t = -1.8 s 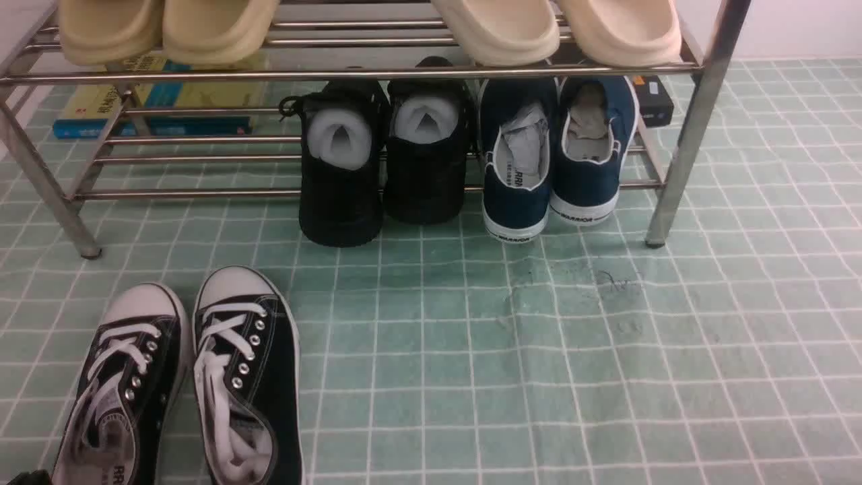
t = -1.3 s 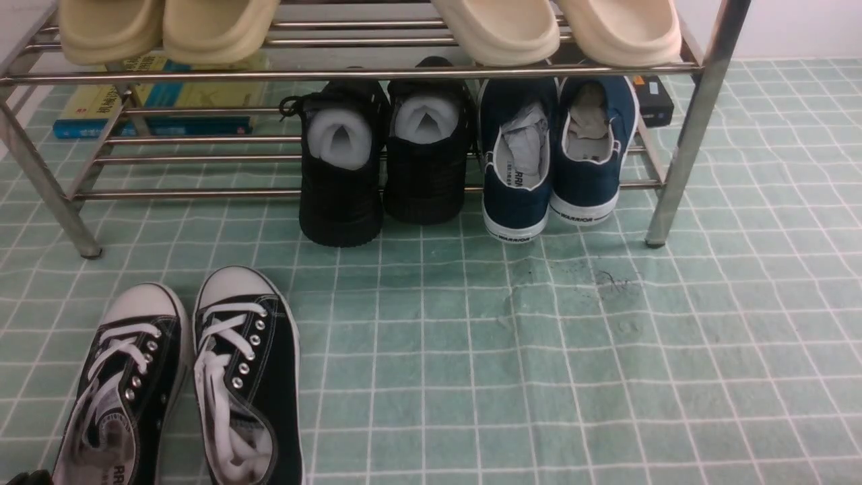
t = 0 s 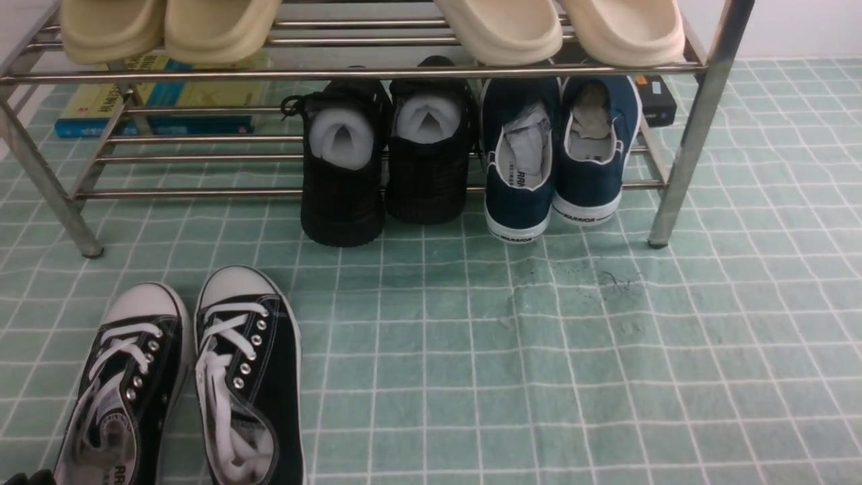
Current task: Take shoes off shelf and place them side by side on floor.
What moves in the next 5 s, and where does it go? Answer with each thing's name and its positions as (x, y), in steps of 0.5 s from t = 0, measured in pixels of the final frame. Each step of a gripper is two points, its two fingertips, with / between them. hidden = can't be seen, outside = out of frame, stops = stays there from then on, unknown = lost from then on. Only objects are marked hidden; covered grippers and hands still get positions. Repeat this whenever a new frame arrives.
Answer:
navy slip-on shoe: (519, 148) (519, 148) (519, 148) (519, 148) (521, 151) (540, 161) (566, 201) (535, 275) (534, 353) (501, 339) (483, 348)
navy slip-on shoe: (593, 140) (593, 140) (593, 140) (593, 140) (594, 140) (598, 149) (602, 162) stops
robot's right gripper: outside (849, 376)/(850, 376) (580, 271)/(588, 270) (488, 174)/(524, 164) (484, 190)/(514, 179) (517, 191)/(522, 190) (563, 207)/(569, 206) (512, 306)/(518, 303) (512, 427)/(518, 423) (466, 377)/(472, 373) (422, 394)/(454, 382)

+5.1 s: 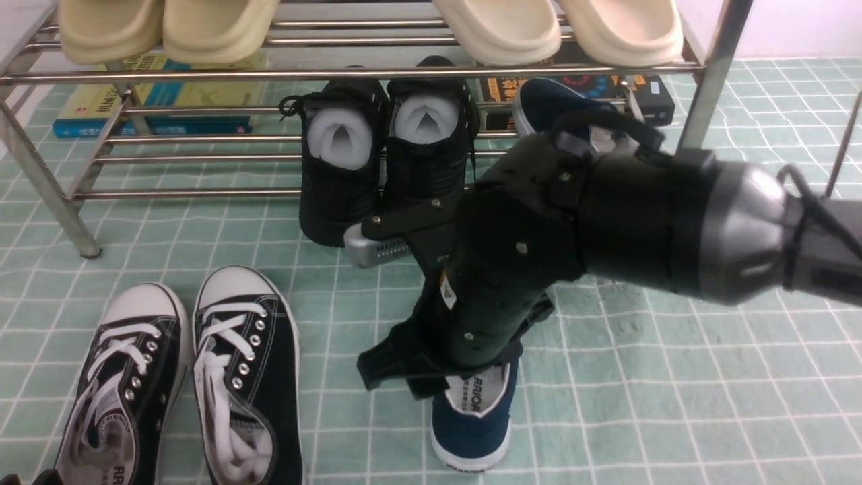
navy slip-on shoe: (602, 162) (602, 162) (602, 162) (602, 162) (612, 206) (655, 278) (633, 330) (602, 338) (585, 350) stops
robot's right gripper: (415, 387)/(457, 370) (590, 226)/(591, 226) (579, 184)/(612, 160) (593, 200)/(619, 178) (613, 227)/(616, 226) (653, 301)/(656, 300) (610, 343)/(614, 343) (576, 356)/(580, 356) (530, 379)/(562, 383) (628, 286)/(652, 275) (844, 334)/(844, 334)

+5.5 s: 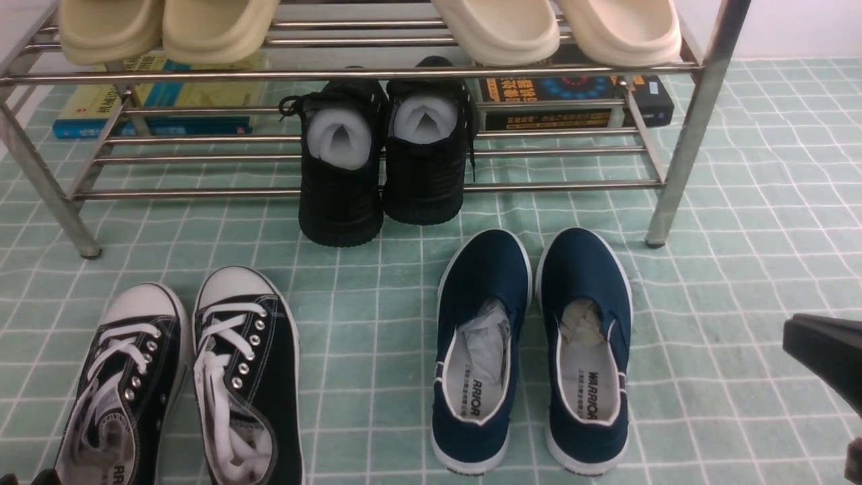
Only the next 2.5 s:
robot's right gripper: (790, 336)/(791, 336) (784, 361)/(785, 360) (860, 395)/outside outside outside outside

